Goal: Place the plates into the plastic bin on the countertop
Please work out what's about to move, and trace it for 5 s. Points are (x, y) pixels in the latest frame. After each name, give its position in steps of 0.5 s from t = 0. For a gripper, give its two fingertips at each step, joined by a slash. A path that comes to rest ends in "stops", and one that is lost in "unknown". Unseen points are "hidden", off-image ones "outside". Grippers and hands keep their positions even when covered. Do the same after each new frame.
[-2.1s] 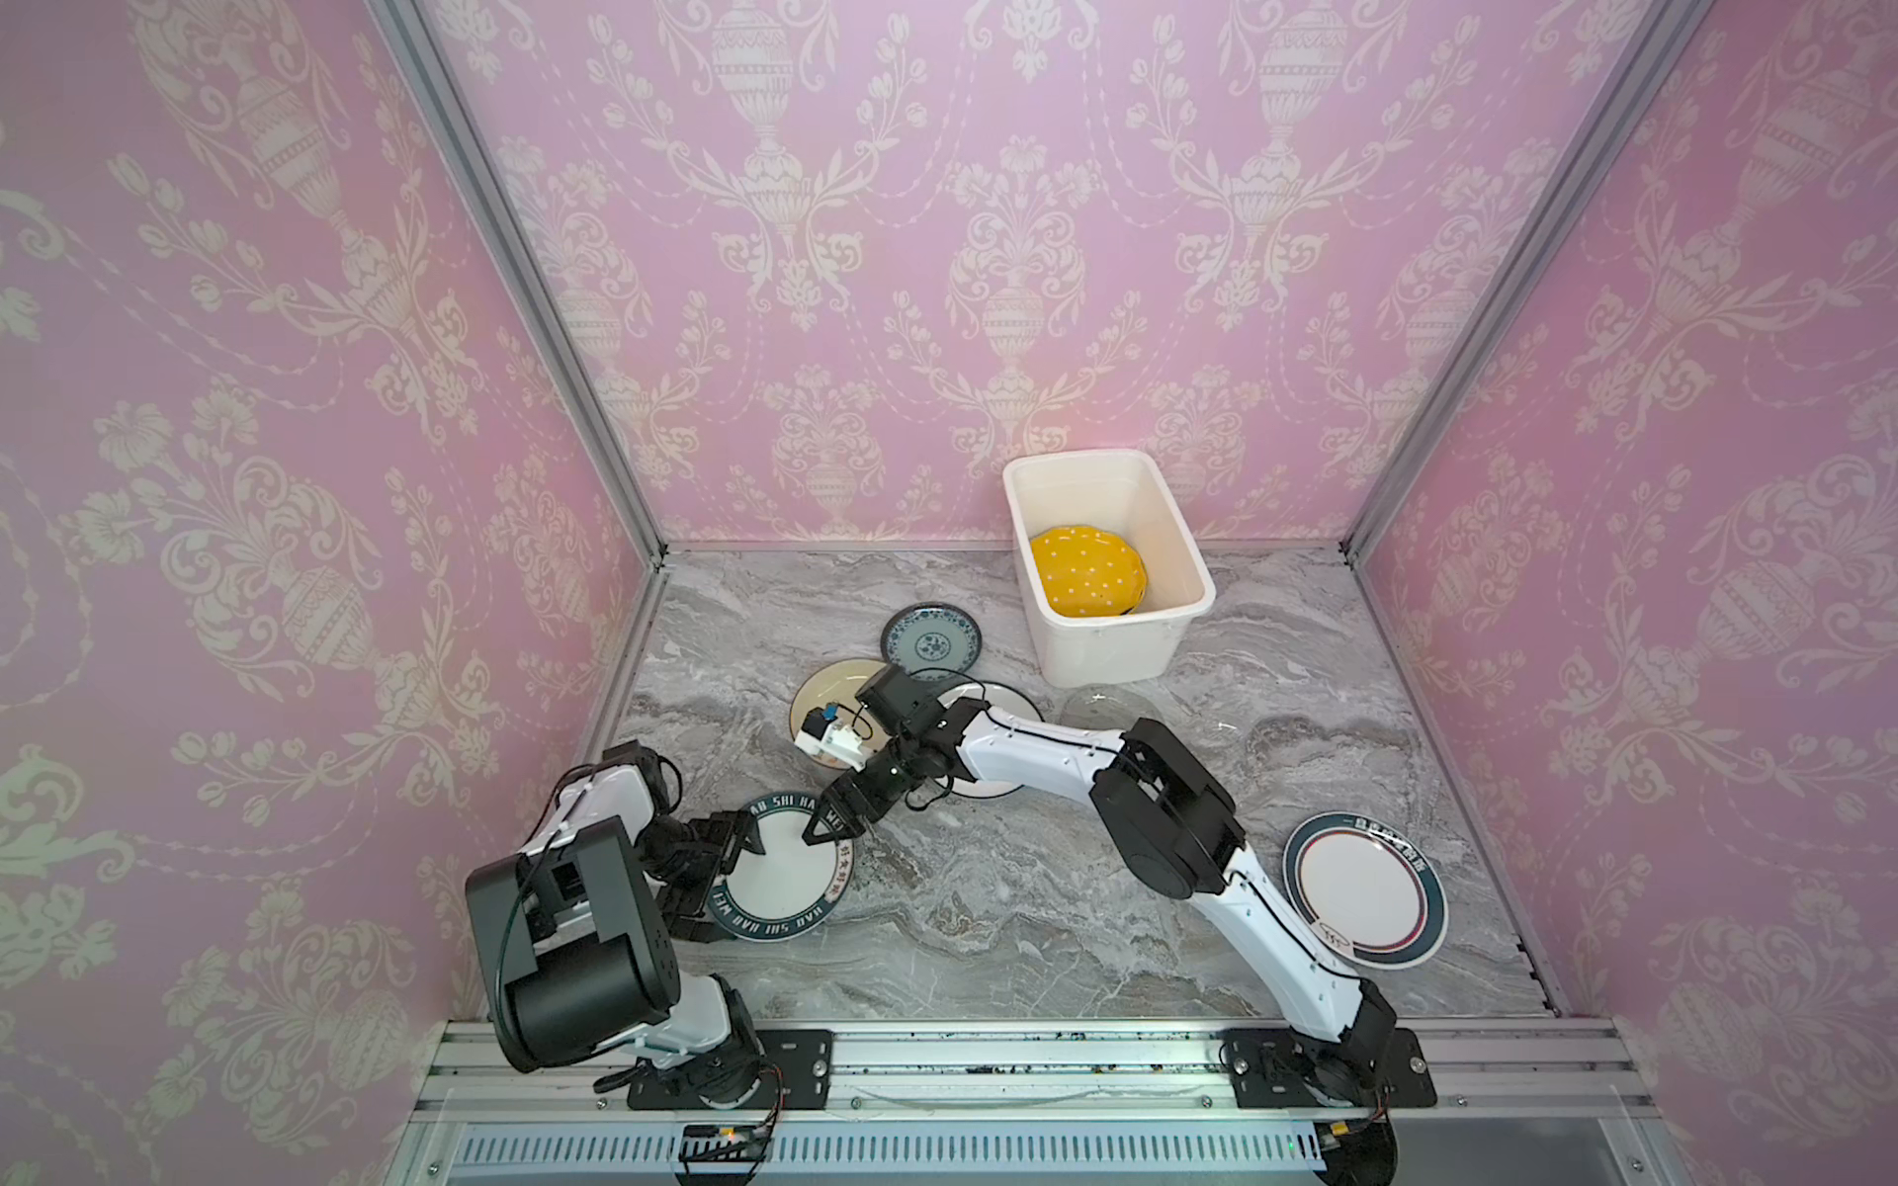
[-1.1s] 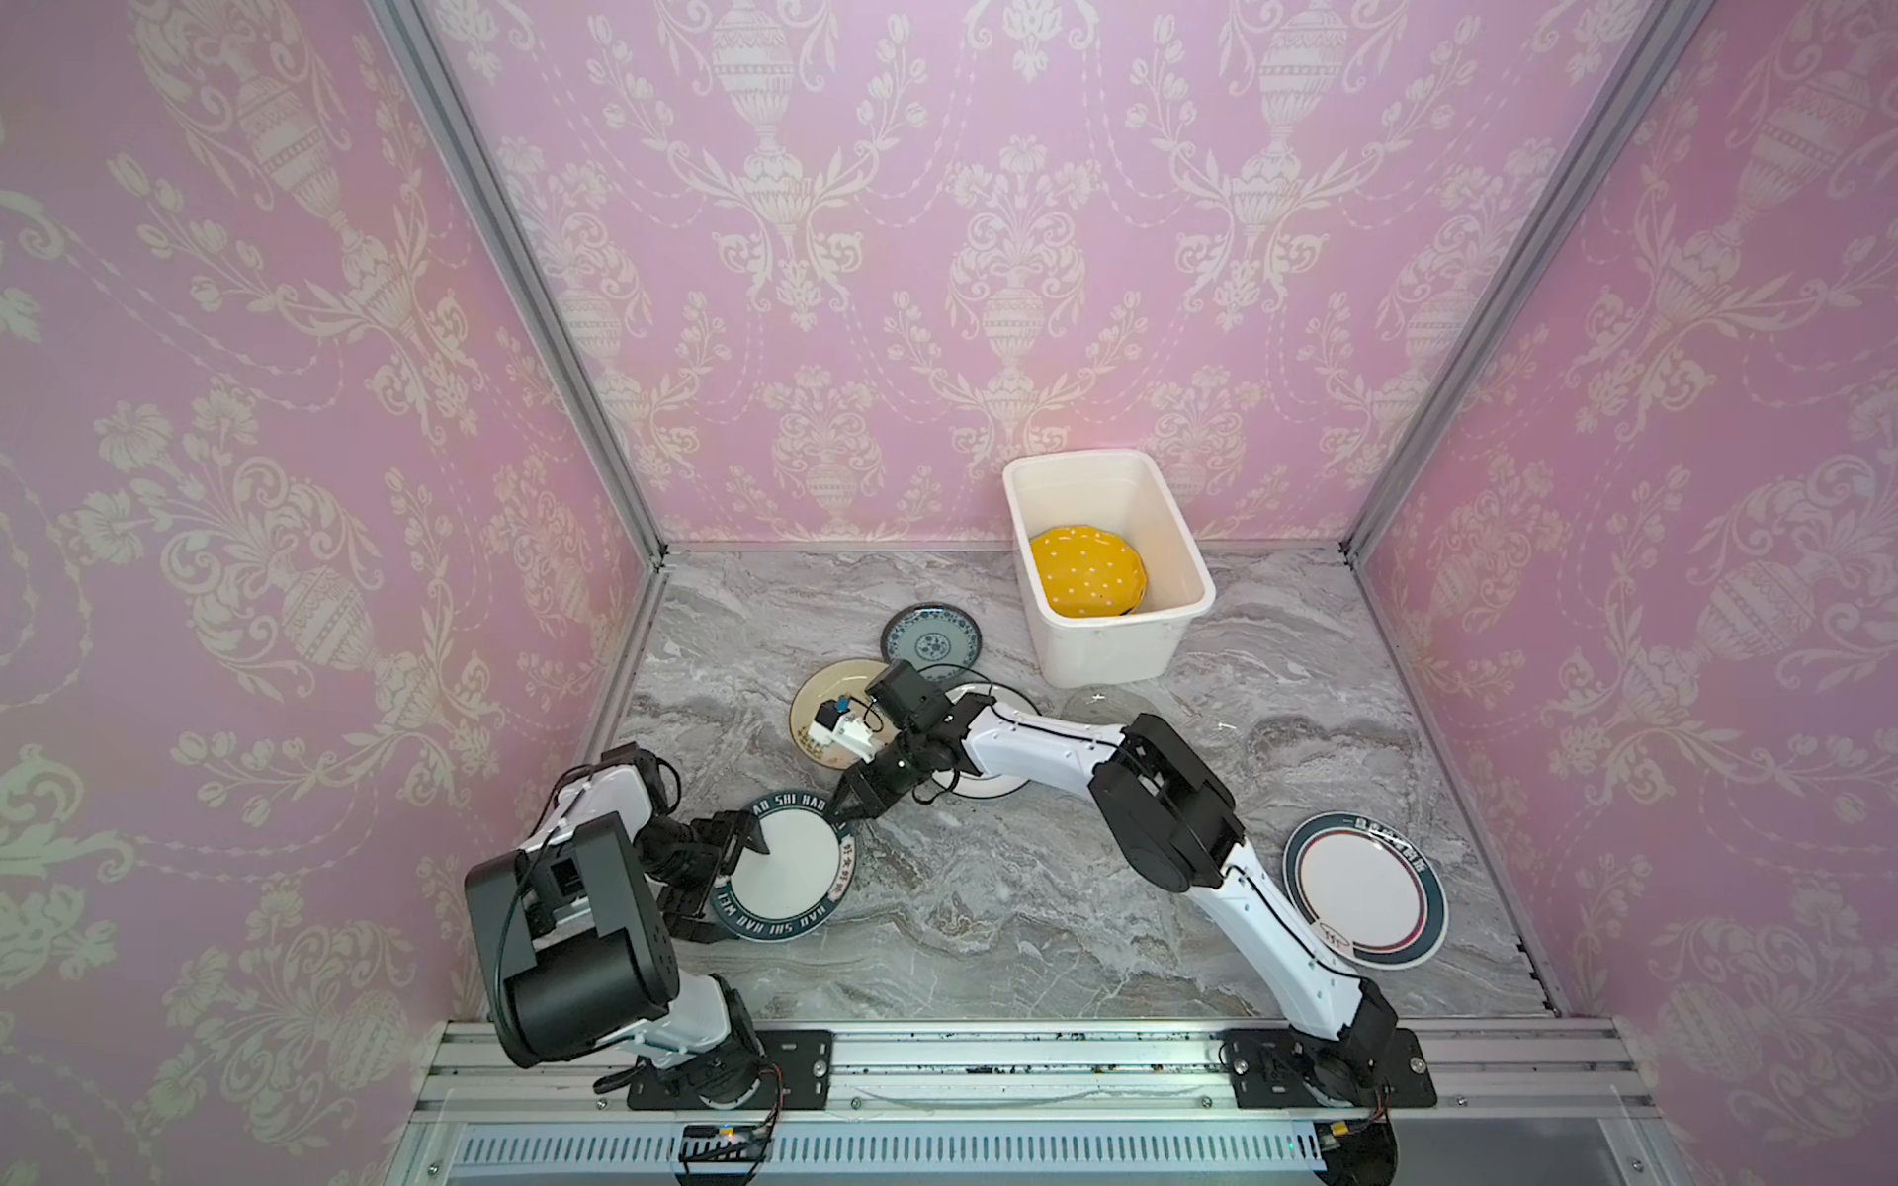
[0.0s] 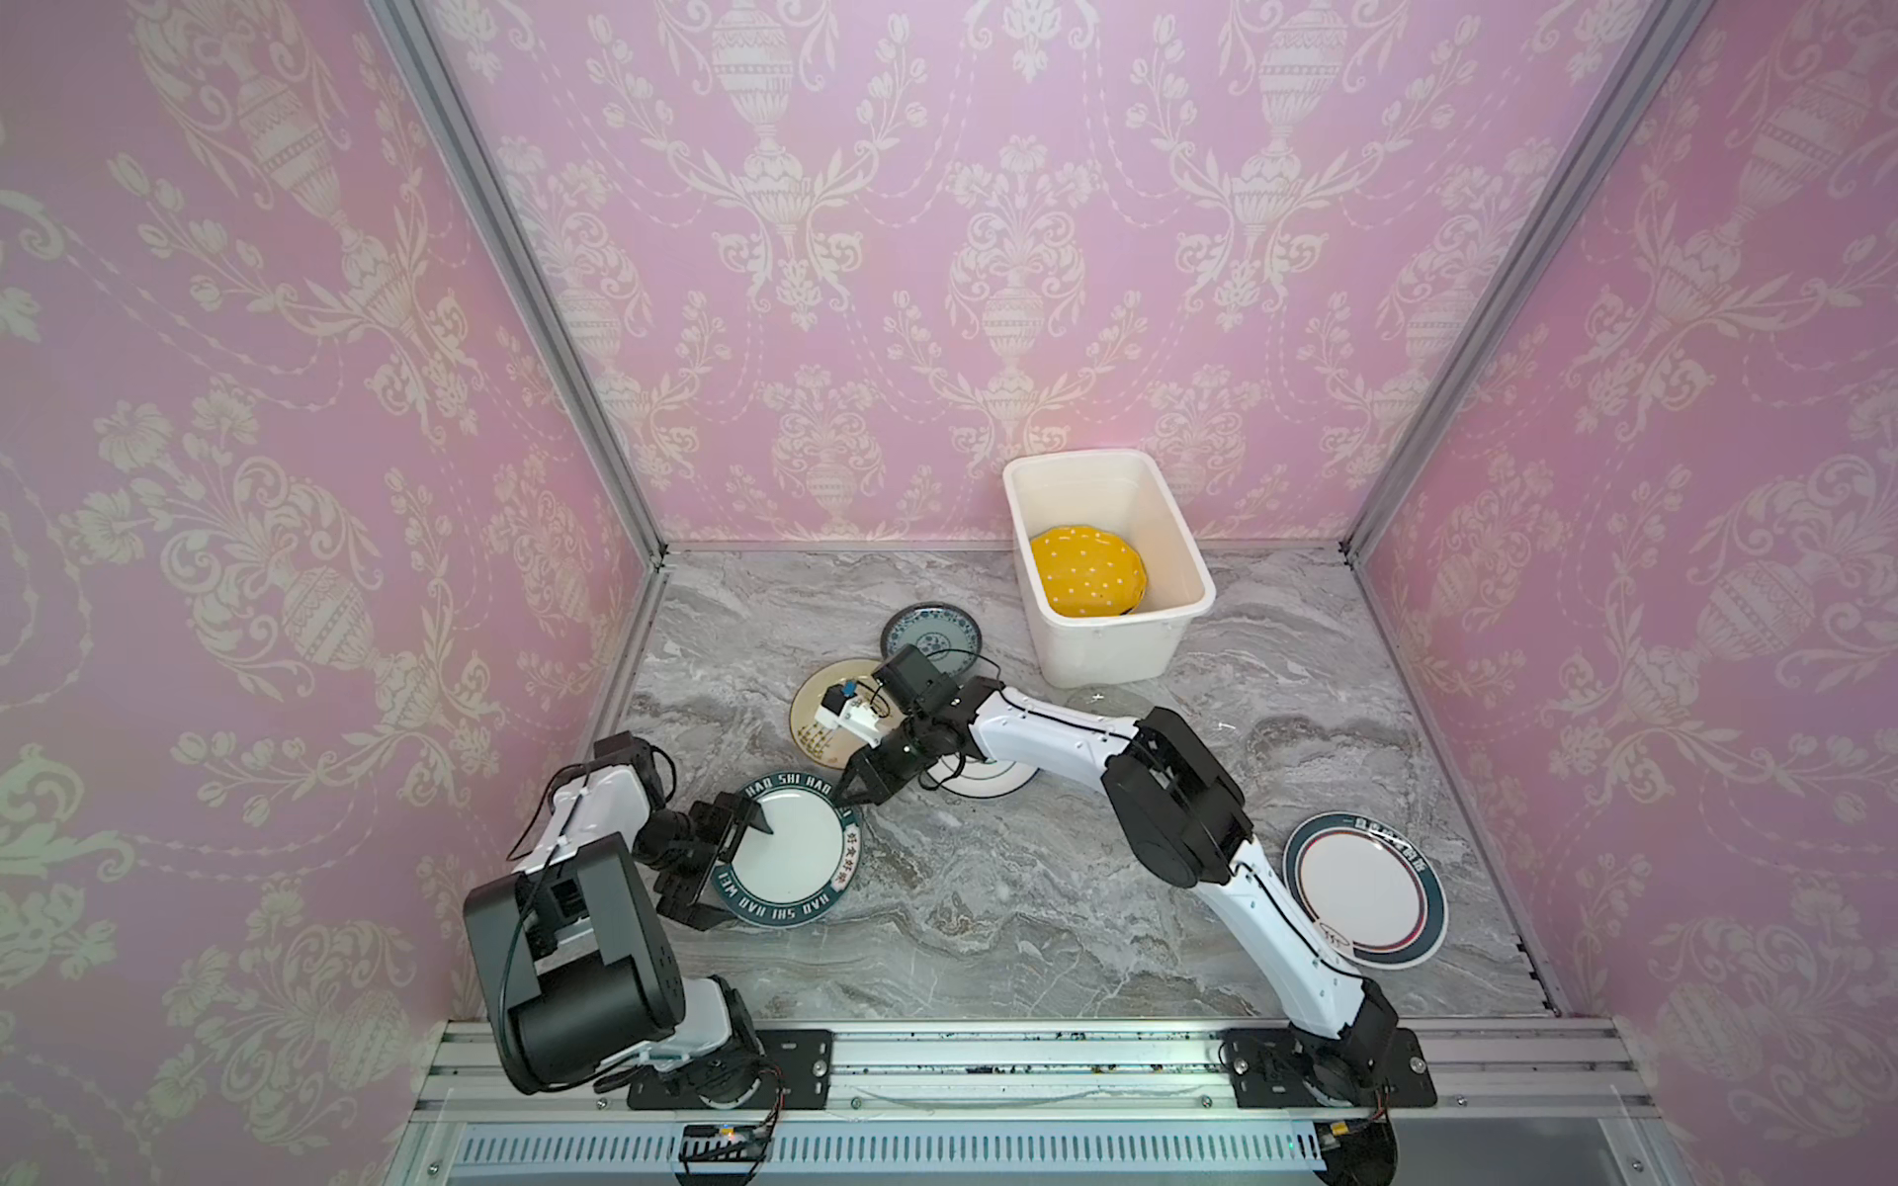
white plate with green lettered rim: (786, 848) (798, 815) (804, 783) (814, 756) (816, 745) (816, 738) (813, 726) (816, 715) (804, 609) (858, 481) (946, 443)
robot's left gripper: (737, 913)/(771, 835) (750, 875)/(777, 798) (752, 833)/(774, 759) (751, 818)/(773, 746) (750, 802)/(771, 733) (754, 778)/(775, 724) (771, 762)/(779, 742) (780, 745)/(782, 741) (753, 644)/(753, 640) (816, 506)/(816, 503) (926, 470)/(927, 466)
robot's right gripper: (833, 805)/(835, 804) (847, 774)/(849, 773) (861, 747)/(862, 747) (868, 717)/(869, 717) (872, 714)/(873, 714) (871, 707)/(872, 707) (867, 697)/(867, 697) (872, 689)/(873, 689) (876, 618)/(898, 624) (1014, 448)/(1043, 462) (1057, 442)/(1082, 466)

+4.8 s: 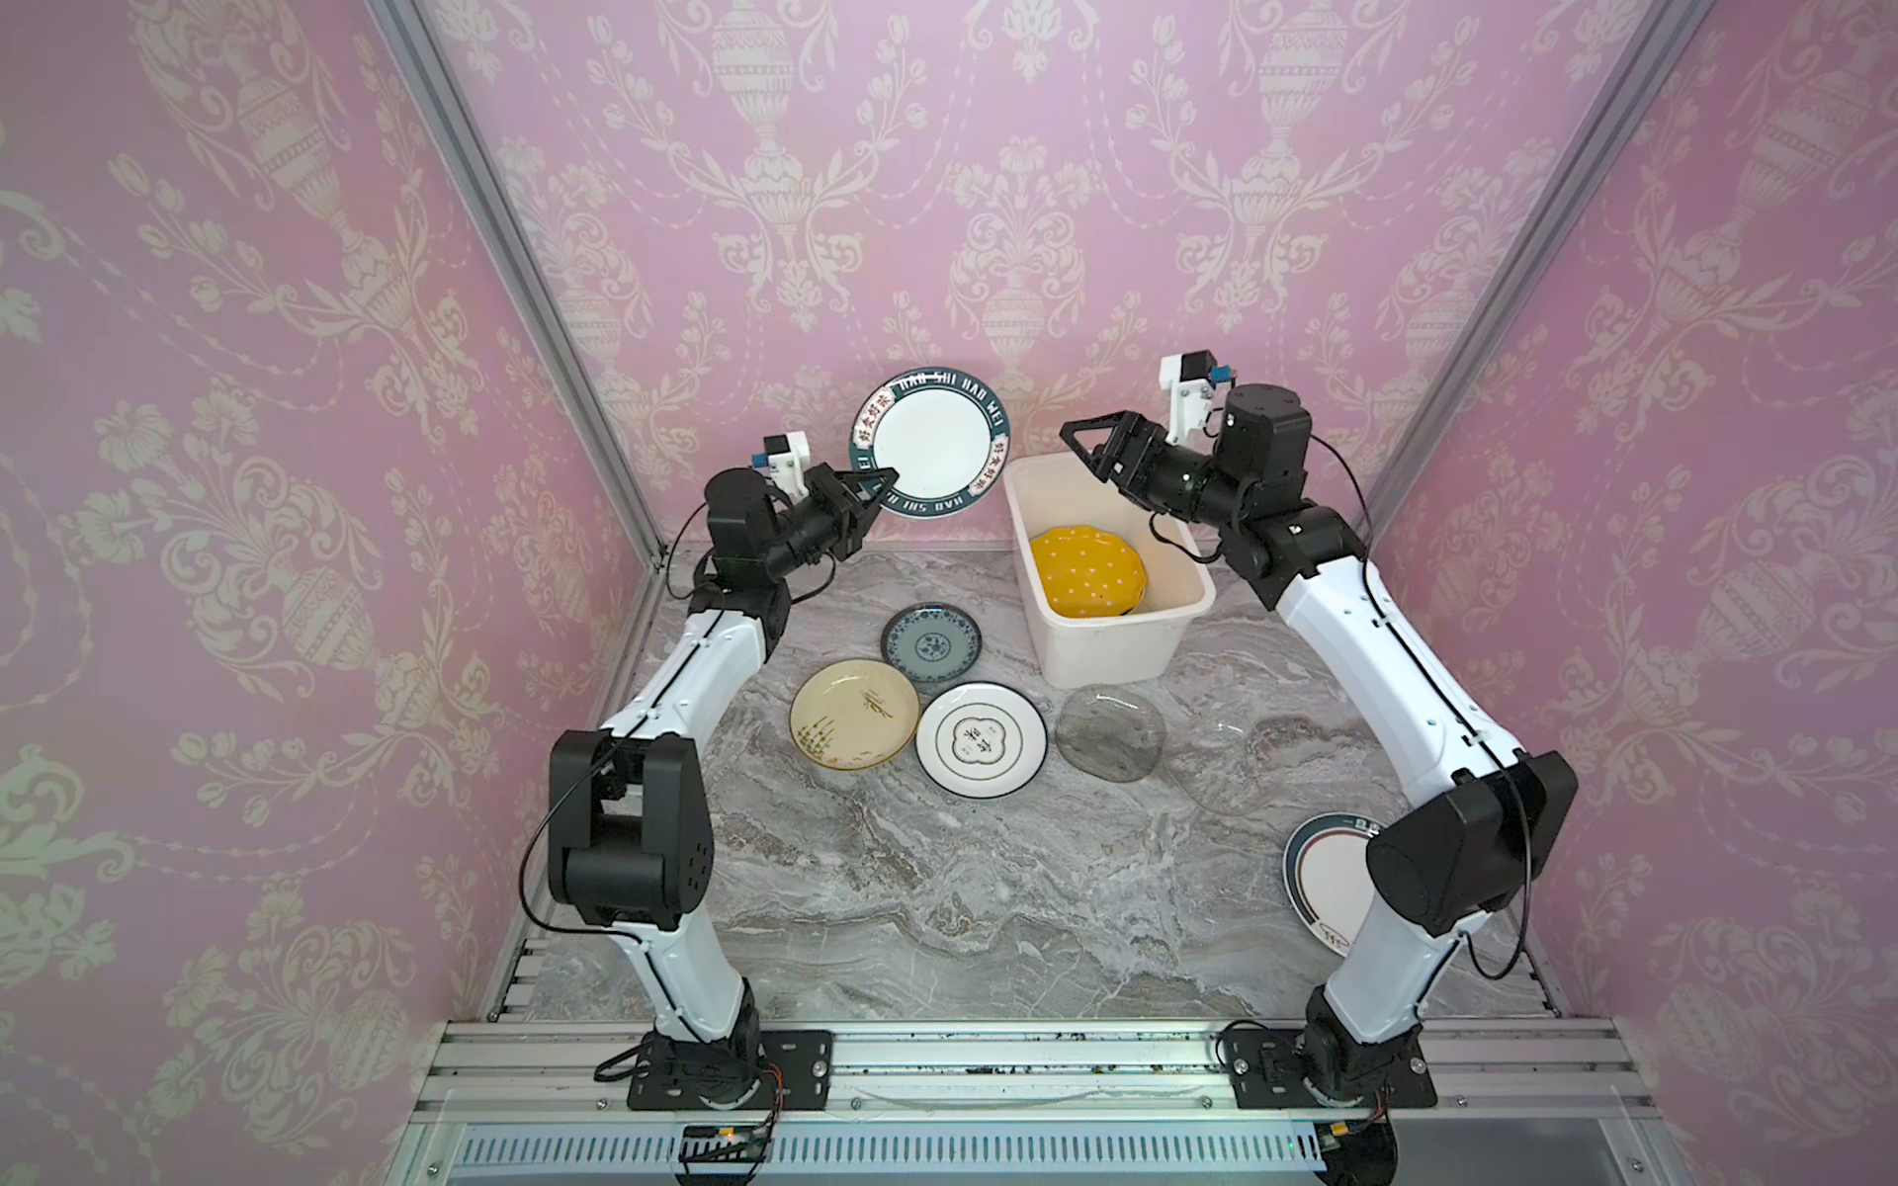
white plate with green lettered rim: (931, 442) (969, 445) (1003, 447) (1010, 442) (1027, 431) (1071, 442) (1106, 495) (1104, 530) (1097, 549) stops
robot's left gripper: (893, 475)/(894, 472) (936, 469)/(936, 465) (964, 477)/(964, 473) (971, 477)/(972, 473) (959, 474)/(962, 447) (872, 478)/(893, 447) (819, 491)/(878, 472) (852, 492)/(913, 480) (873, 492)/(934, 481) stops
robot's right gripper: (1062, 429)/(1091, 451) (1040, 437)/(1057, 462) (1008, 463)/(1017, 477) (1024, 462)/(1027, 466) (1043, 447)/(1046, 451) (1083, 446)/(1086, 451) (1111, 511)/(1113, 516) (1109, 549)/(1111, 555) (1095, 556)/(1097, 562) stops

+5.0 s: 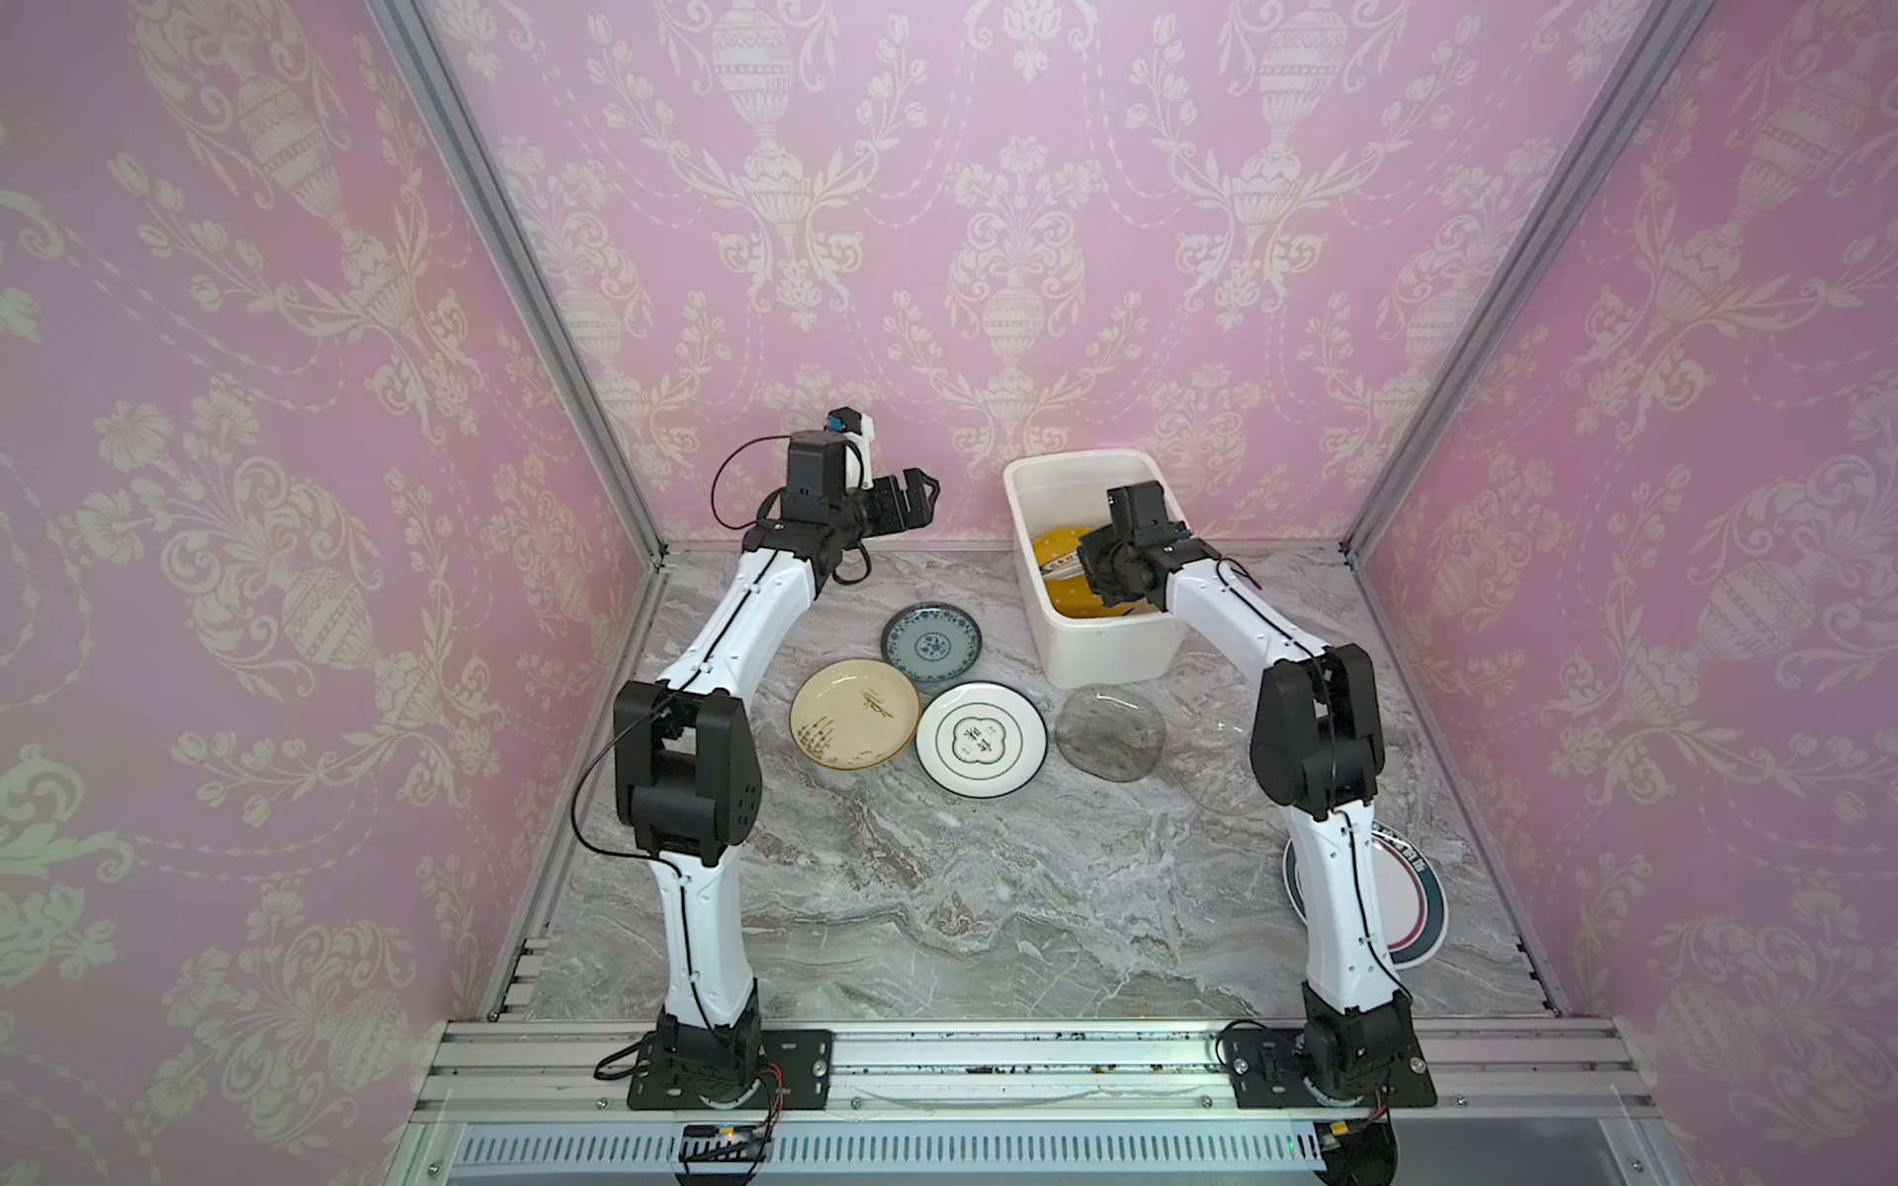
robot's left gripper: (877, 498)/(936, 487) (877, 498)/(936, 487) (878, 504)/(937, 493) (878, 501)/(937, 489) (878, 500)/(937, 488) (877, 491)/(937, 479) (877, 489)/(937, 477) (853, 514)/(917, 503) (812, 515)/(874, 498) (880, 523)/(928, 507) (921, 646)/(974, 636)
robot's right gripper: (1087, 554)/(1092, 567) (1083, 573)/(1092, 600) (1077, 566)/(1091, 610) (1072, 556)/(1092, 614) (1072, 555)/(1092, 613) (1069, 555)/(1090, 611) (1070, 556)/(1093, 612) (1080, 540)/(1105, 599) (1084, 523)/(1114, 580) (1148, 500)/(1201, 541) (1084, 698)/(1130, 713)

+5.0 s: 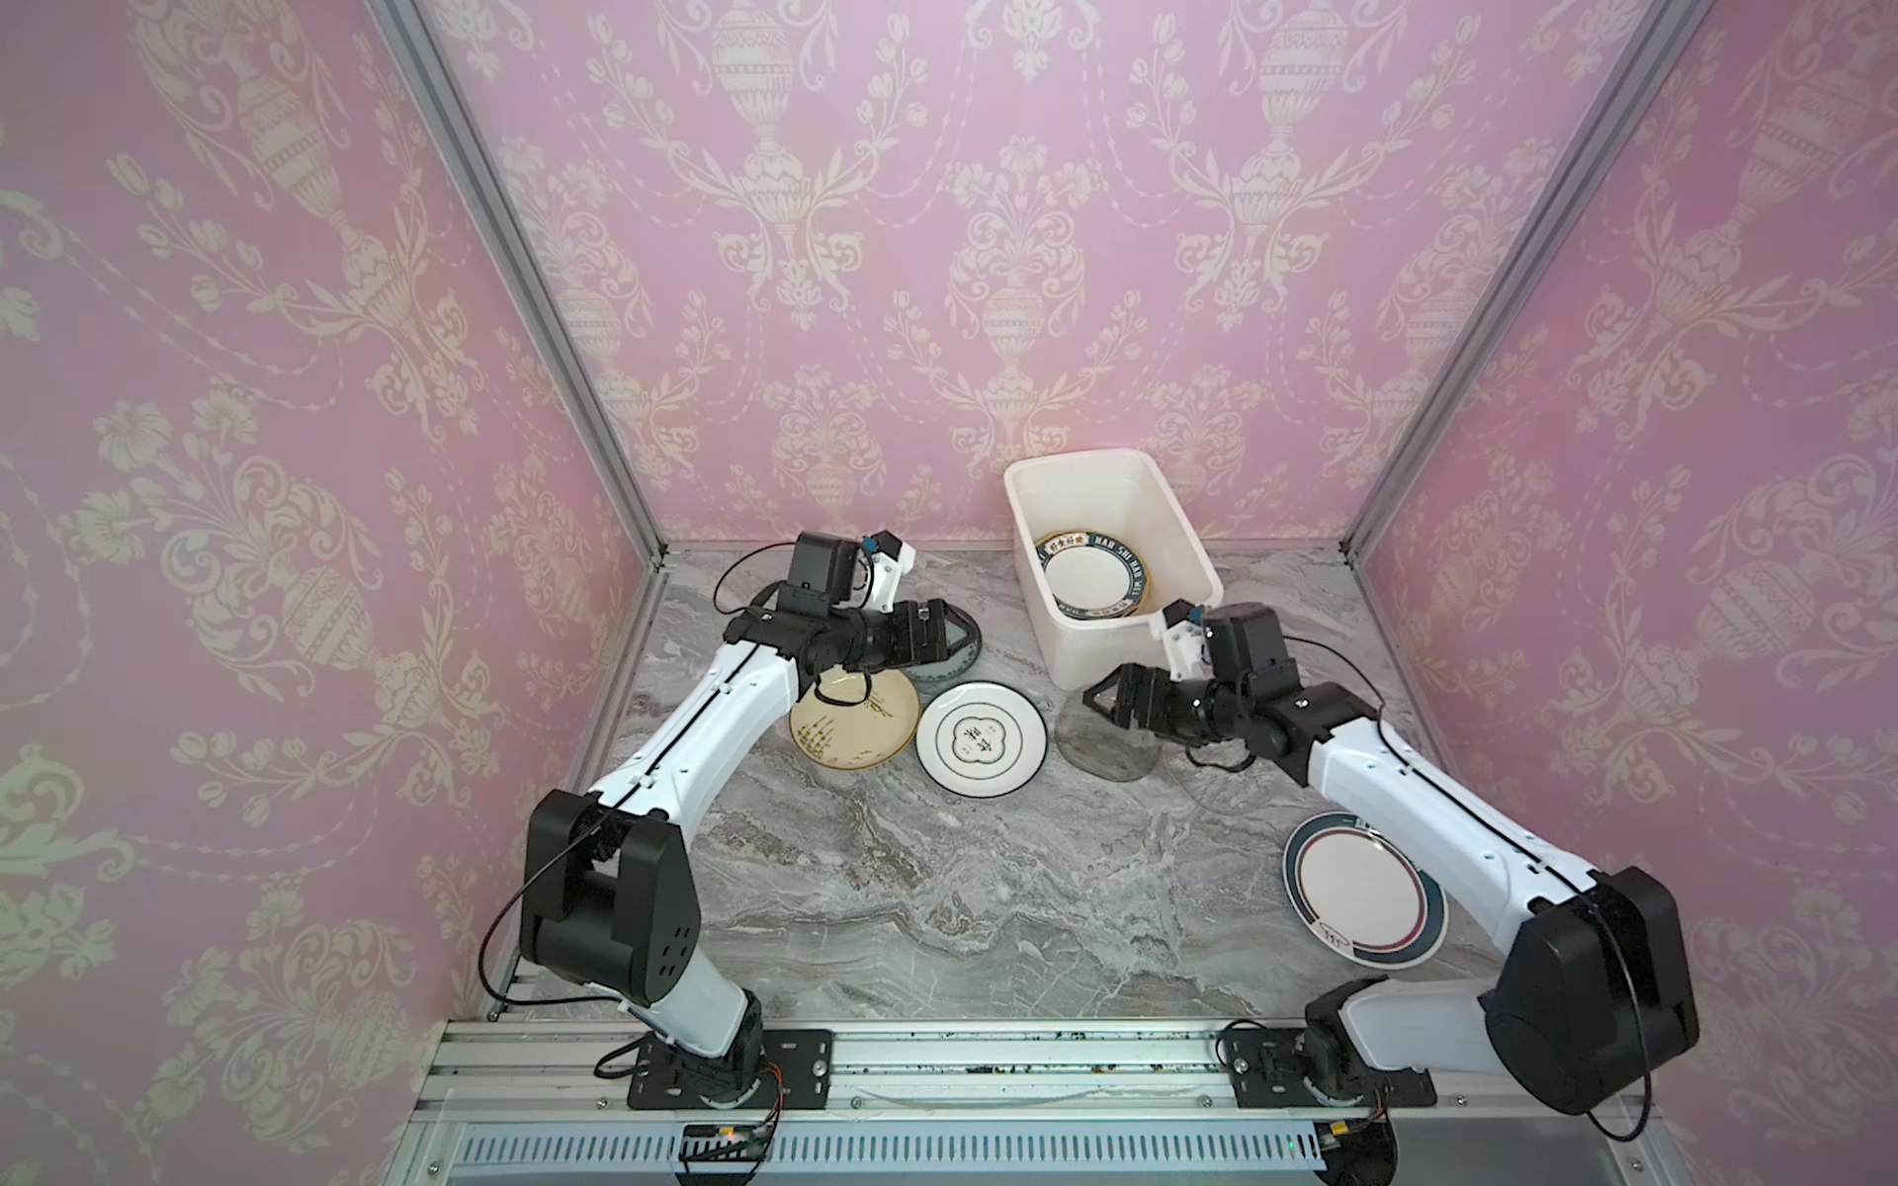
robot's left gripper: (921, 646)/(974, 636) (914, 696)/(967, 688) (920, 704)/(972, 696) (928, 699)/(979, 690) (930, 698)/(981, 691) (929, 688)/(980, 681) (935, 686)/(984, 679) (937, 686)/(986, 679) (938, 686)/(981, 680) (946, 697)/(987, 690) (946, 701)/(986, 693)
robot's right gripper: (1084, 698)/(1130, 712) (1025, 783)/(1066, 783) (999, 776)/(1038, 773) (998, 777)/(1036, 774) (991, 769)/(1029, 768) (992, 775)/(1030, 775) (998, 787)/(1038, 786) (991, 769)/(1029, 773) (993, 762)/(1025, 770) (994, 736)/(1018, 743) (1003, 742)/(1014, 745)

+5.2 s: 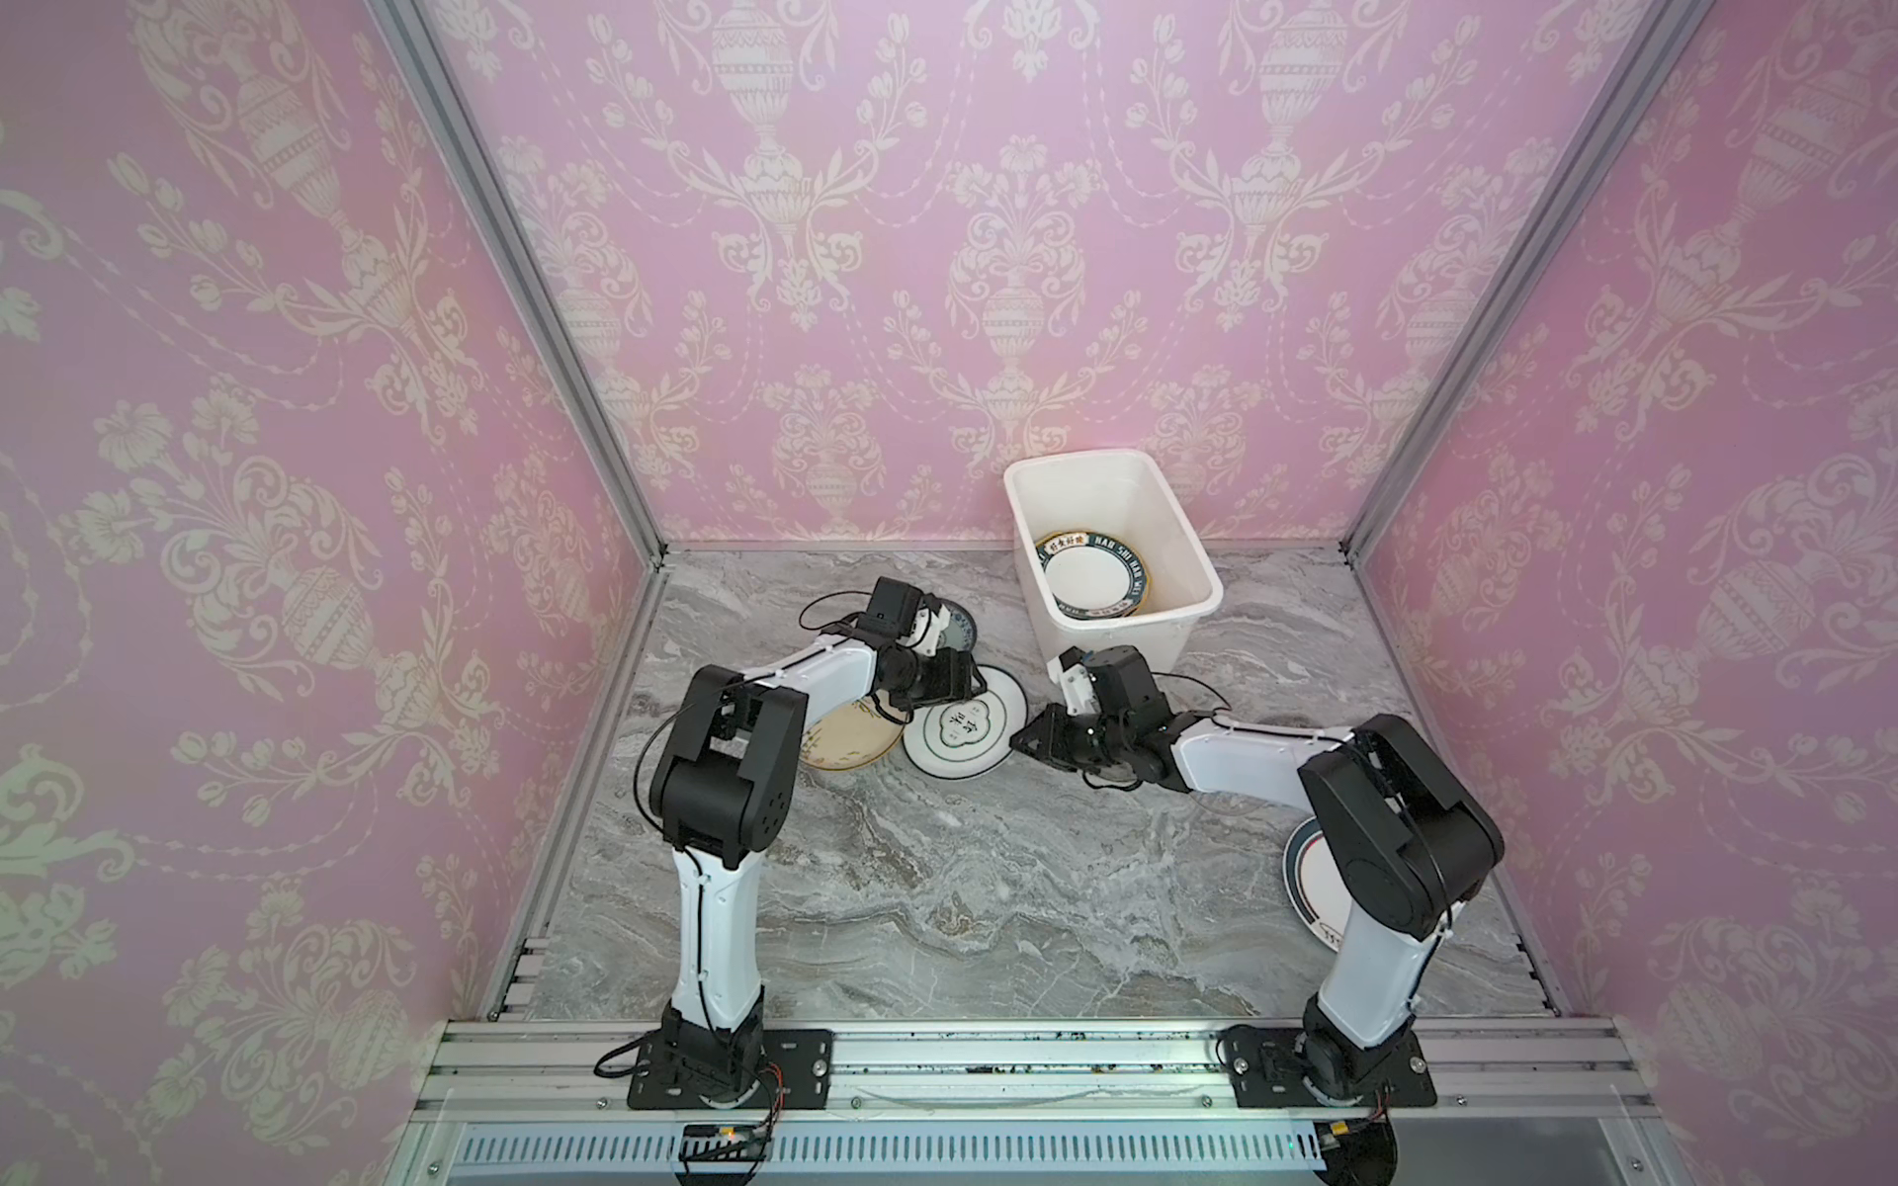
white plate with thin black rim: (964, 720) (967, 723) (973, 744) (976, 774) (981, 803) (979, 817) (984, 829) (982, 830) (979, 836) (985, 804) (957, 688)
robot's left gripper: (944, 698)/(986, 690) (943, 695)/(986, 688) (942, 689)/(986, 685) (943, 700)/(985, 705) (916, 754)/(957, 762) (904, 819)/(942, 817) (908, 811)/(944, 807) (920, 811)/(946, 806) (935, 815)/(943, 813) (940, 776)/(943, 775) (899, 670)/(902, 670)
robot's right gripper: (1009, 743)/(1015, 745) (1017, 746)/(1020, 747) (1030, 765)/(1031, 765) (1041, 782)/(1042, 782) (1049, 805)/(1050, 805) (1046, 812)/(1047, 812) (1050, 819)/(1051, 819) (1049, 819)/(1050, 819) (1044, 819)/(1045, 819) (1043, 801)/(1056, 800) (1046, 702)/(1096, 691)

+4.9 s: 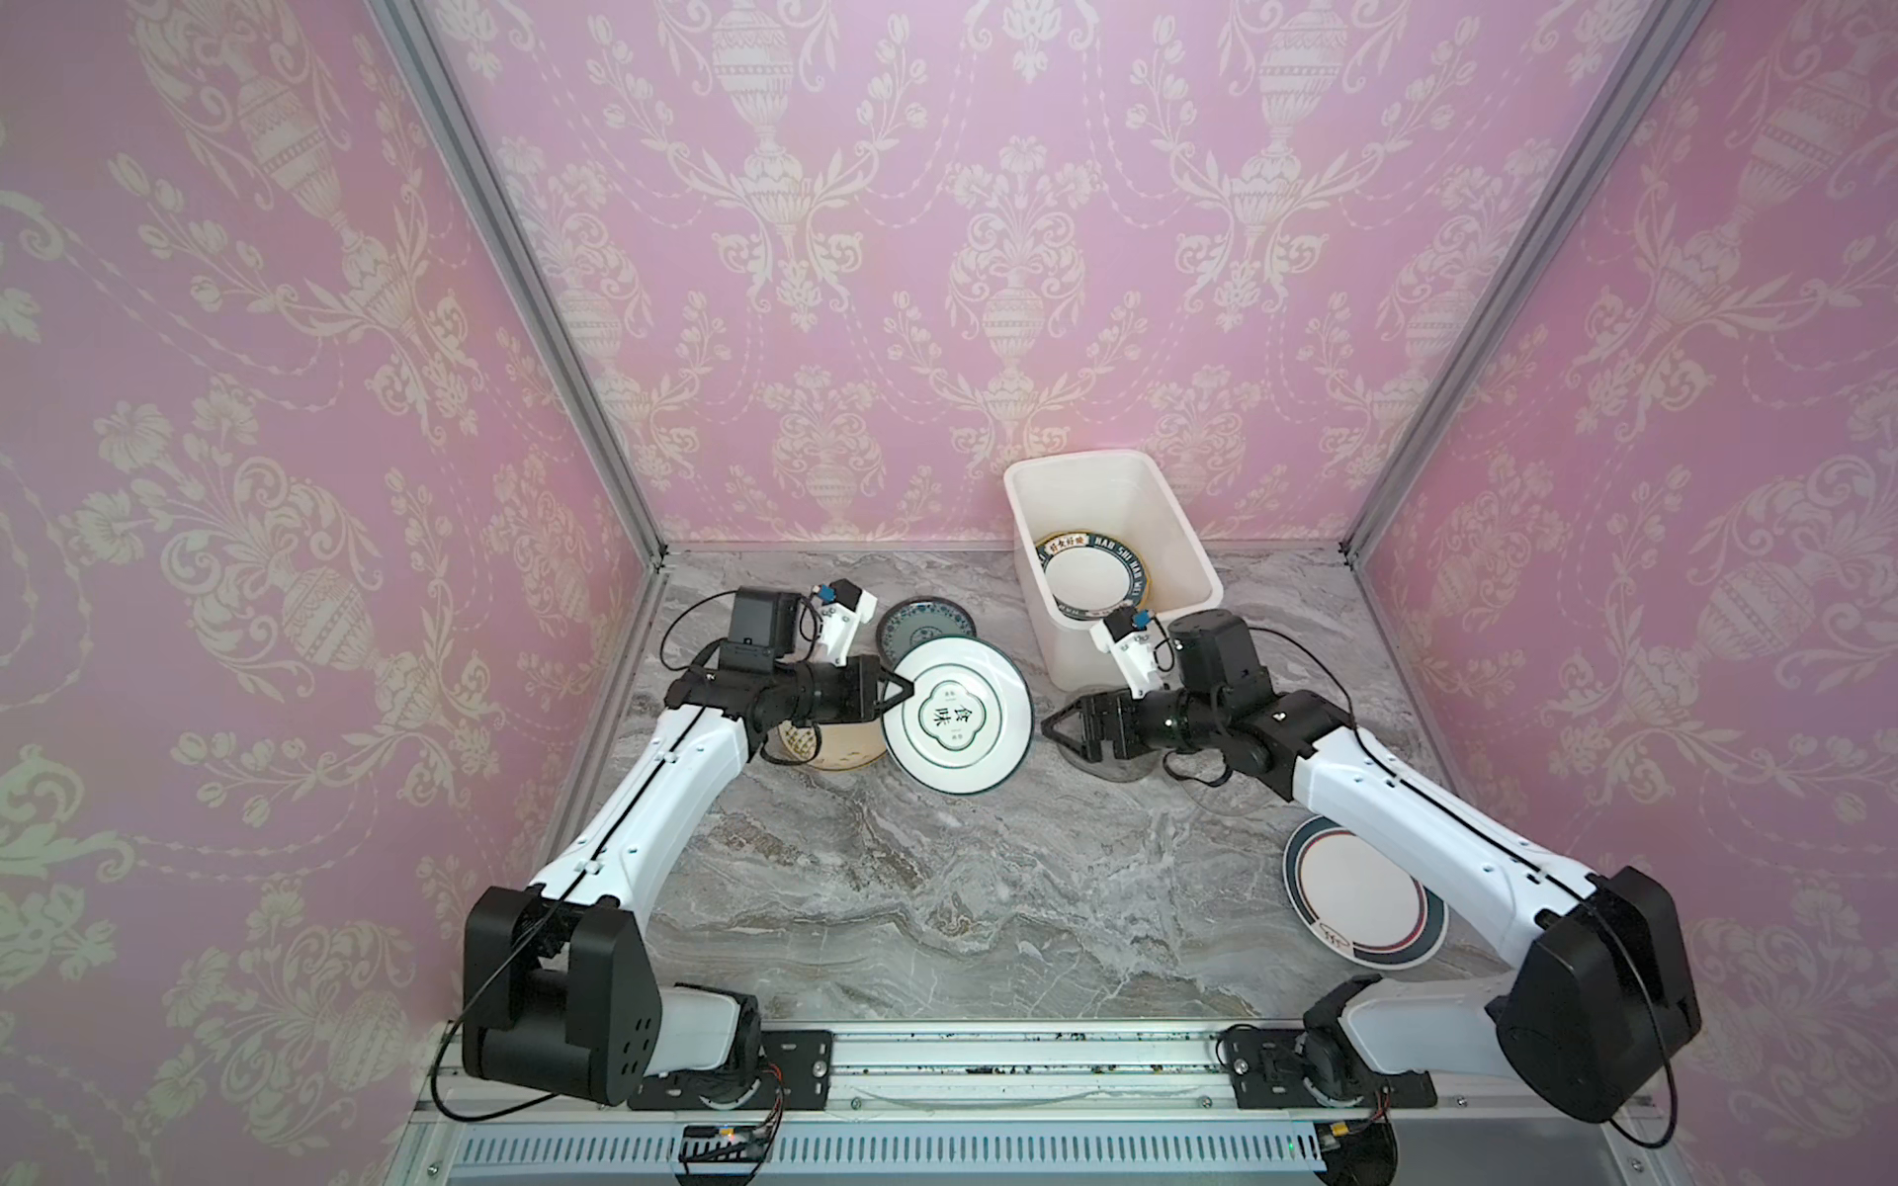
white plate with thin black rim: (958, 715) (952, 516) (972, 479) (993, 469) (1008, 466) (1020, 463) (1094, 439) (1104, 503) (1107, 544) (1101, 558) (1097, 564)
robot's left gripper: (909, 691)/(913, 690) (895, 517)/(897, 515) (927, 477)/(928, 475) (938, 479)/(939, 476) (959, 468)/(960, 466) (937, 481)/(950, 466) (814, 450)/(871, 453) (887, 486)/(948, 518) (915, 508)/(973, 541) stops
robot's right gripper: (1043, 726)/(1088, 716) (1072, 550)/(1129, 545) (1057, 495)/(1080, 509) (1042, 476)/(1052, 488) (1042, 475)/(1043, 477) (1055, 473)/(1056, 474) (1122, 454)/(1124, 457) (1141, 514)/(1143, 518) (1126, 550)/(1128, 554) stops

